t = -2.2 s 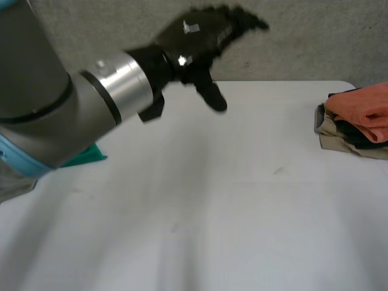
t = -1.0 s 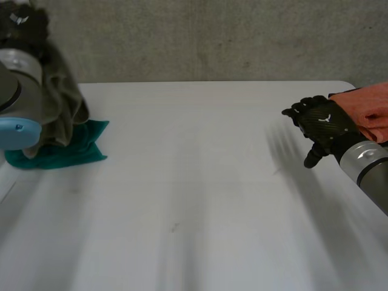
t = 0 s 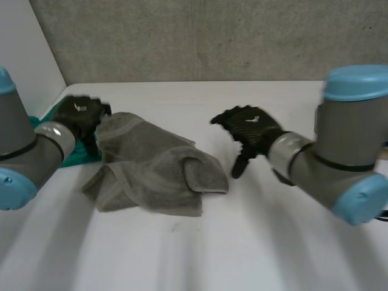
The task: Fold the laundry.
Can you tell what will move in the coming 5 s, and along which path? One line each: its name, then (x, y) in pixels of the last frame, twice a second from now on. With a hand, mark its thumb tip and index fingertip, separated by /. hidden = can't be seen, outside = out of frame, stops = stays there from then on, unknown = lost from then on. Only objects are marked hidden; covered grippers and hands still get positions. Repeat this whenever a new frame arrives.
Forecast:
gray towel: (155, 166) (155, 166) (155, 166) (159, 155) (169, 142) (184, 152) (188, 181) (188, 181) (184, 178) (209, 180) (246, 186)
left robot hand: (94, 155)/(110, 113) (135, 164)/(150, 116) (197, 182)/(211, 155) (178, 125)/(191, 92) (146, 99)/(156, 67) (122, 132)/(130, 100) (129, 171)/(135, 131) (130, 182)/(132, 145) (140, 162)/(142, 144) (152, 170)/(159, 148) (179, 201)/(191, 167)
right robot hand: (235, 175)/(212, 122) (247, 165)/(236, 113) (249, 186)/(236, 139) (210, 165)/(202, 139) (218, 121)/(213, 107) (261, 109)/(250, 84) (268, 181)/(252, 136) (275, 201)/(266, 167) (274, 165)/(267, 143) (297, 143)/(287, 124) (319, 145)/(306, 128)

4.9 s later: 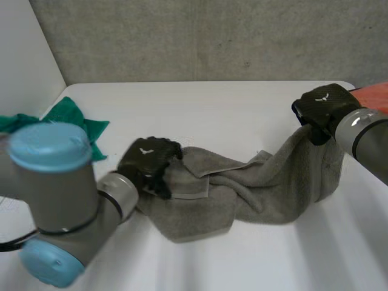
gray towel: (246, 185) (251, 187) (255, 188) (244, 170) (231, 139) (230, 132) (221, 131) (221, 133) (224, 137) (223, 138) (219, 134)
left robot hand: (167, 196)/(180, 158) (188, 196)/(198, 171) (187, 184)/(198, 166) (160, 150)/(169, 132) (109, 90)/(116, 75) (105, 90)/(111, 78) (106, 139)/(113, 122) (98, 145)/(105, 125) (88, 139)/(94, 119) (87, 138)/(93, 119) (86, 149)/(93, 132)
right robot hand: (315, 141)/(302, 123) (325, 155)/(313, 138) (327, 161)/(316, 144) (350, 135)/(339, 119) (372, 85)/(362, 71) (340, 91)/(331, 76) (312, 139)/(303, 123) (311, 162)/(303, 141) (318, 180)/(311, 153) (314, 181)/(306, 158) (329, 162)/(320, 144)

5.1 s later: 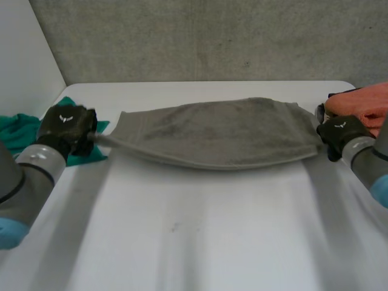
gray towel: (218, 133) (221, 187) (212, 178) (214, 176) (220, 164) (231, 159) (244, 162) (258, 165) (235, 166) (212, 168) (209, 173)
left robot hand: (86, 152)/(93, 135) (62, 209)/(82, 179) (112, 166)/(123, 129) (123, 184)/(130, 157) (130, 161)/(135, 131) (137, 142)/(142, 102) (141, 149)/(149, 101) (144, 156)/(155, 101) (150, 152)/(160, 94) (155, 147)/(165, 87) (148, 146)/(157, 85)
right robot hand: (332, 158)/(323, 141) (344, 185)/(331, 171) (312, 153)/(303, 138) (313, 160)/(303, 146) (308, 142)/(299, 121) outside outside outside outside (257, 188)/(239, 150) (217, 199)/(194, 159)

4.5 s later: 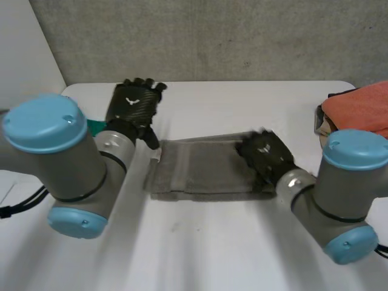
gray towel: (212, 168) (209, 173) (207, 176) (207, 178) (206, 177) (202, 172) (238, 126) (331, 78) (378, 103) (371, 104) (370, 104)
folded orange towel: (363, 115) (363, 115) (363, 115) (363, 115) (363, 115) (363, 115) (363, 115) (362, 118) (361, 124) (359, 126) (359, 127)
left robot hand: (155, 147)/(165, 87) (148, 146)/(157, 85) (160, 161)/(167, 104) (192, 181)/(200, 130) (195, 134)/(218, 73) (213, 147)/(247, 86) (223, 142)/(267, 75) (223, 130)/(270, 57) (225, 142)/(270, 71) (227, 146)/(272, 77) (218, 109)/(252, 33)
right robot hand: (257, 188)/(239, 150) (217, 199)/(194, 159) (206, 201)/(182, 160) (233, 194)/(213, 149) (235, 191)/(209, 143) (224, 185)/(207, 151) (253, 136)/(242, 111) (306, 68)/(298, 42) outside outside outside

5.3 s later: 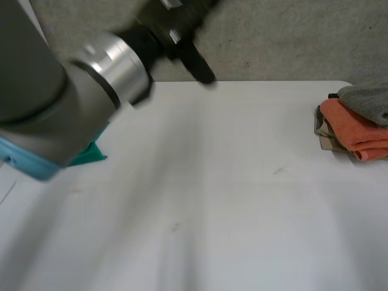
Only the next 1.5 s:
green towel: (53, 137) (56, 137) (108, 145) (182, 159)
left robot hand: (210, 81)/(236, 0) (43, 96)/(45, 53) (96, 134)/(103, 111) (179, 149)/(193, 118)
right robot hand: outside (304, 96)/(290, 45) (290, 158)/(266, 103) (303, 150)/(282, 93)

